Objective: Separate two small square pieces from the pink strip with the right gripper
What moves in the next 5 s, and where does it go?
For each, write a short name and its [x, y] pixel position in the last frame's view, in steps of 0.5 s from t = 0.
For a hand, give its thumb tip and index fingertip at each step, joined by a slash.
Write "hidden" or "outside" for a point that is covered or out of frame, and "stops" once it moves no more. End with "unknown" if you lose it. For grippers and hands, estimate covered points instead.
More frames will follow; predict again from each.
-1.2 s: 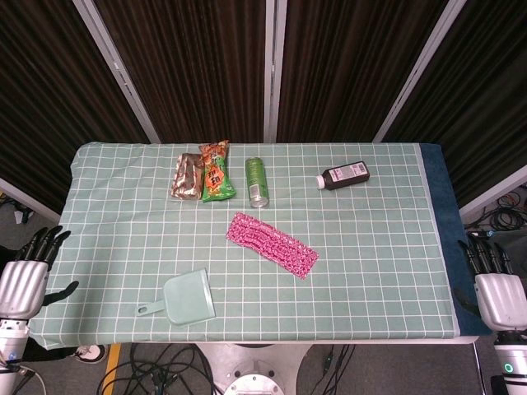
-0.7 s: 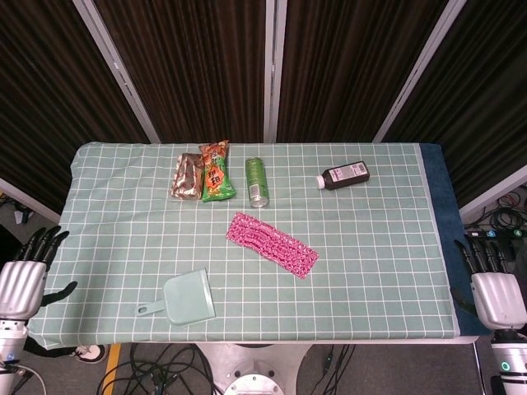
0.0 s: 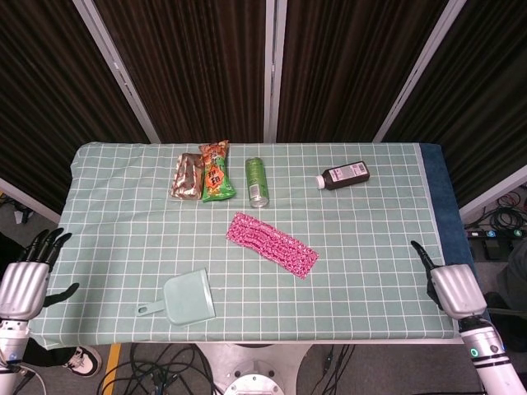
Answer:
pink patterned card: [303, 263] [303, 263] [303, 263] [303, 263] [304, 262] [312, 258] [333, 254] [346, 253] stops
pink patterned card: [299, 258] [299, 258] [299, 258] [299, 258] [299, 258] [299, 258] [299, 258] [299, 258] [299, 258] [298, 259] [294, 267]
left robot hand: [78, 284]/[71, 234] [72, 283]/[63, 233] [66, 283]/[56, 232] [62, 284]/[52, 233] [59, 284]/[48, 233] [60, 284]/[48, 233] [62, 284]/[51, 233] [63, 284]/[52, 233] [60, 283]/[49, 232] [55, 283]/[43, 232] [54, 283]/[42, 232]
right robot hand: [429, 289]/[413, 242] [365, 290]/[342, 260] [339, 287]/[318, 263] [330, 282]/[313, 259] [326, 282]/[310, 260] [332, 280]/[317, 258] [352, 278]/[339, 254] [354, 275]/[338, 249] [332, 272]/[315, 247] [320, 274]/[306, 252] [317, 283]/[303, 261]

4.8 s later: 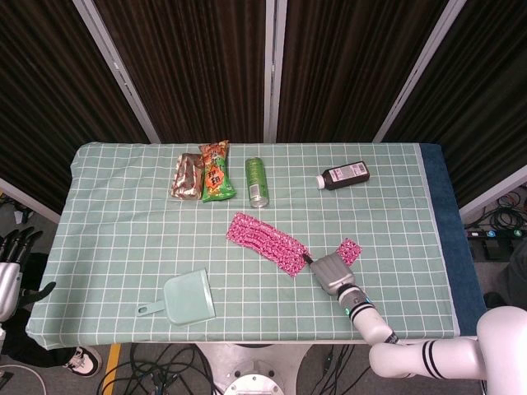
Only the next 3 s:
pink patterned card: [296, 262] [292, 276] [284, 291] [274, 298] [268, 295] stops
left robot hand: [54, 283]/[43, 232] [52, 282]/[40, 231] [49, 282]/[35, 231] [45, 281]/[29, 229] [40, 281]/[23, 229] [44, 281]/[27, 229] [62, 282]/[51, 231]
right robot hand: [318, 277]/[304, 256] [316, 290]/[301, 269] [310, 302]/[293, 283] [300, 307]/[284, 289] [293, 306]/[276, 288] [318, 280]/[297, 254] [439, 270]/[427, 229]

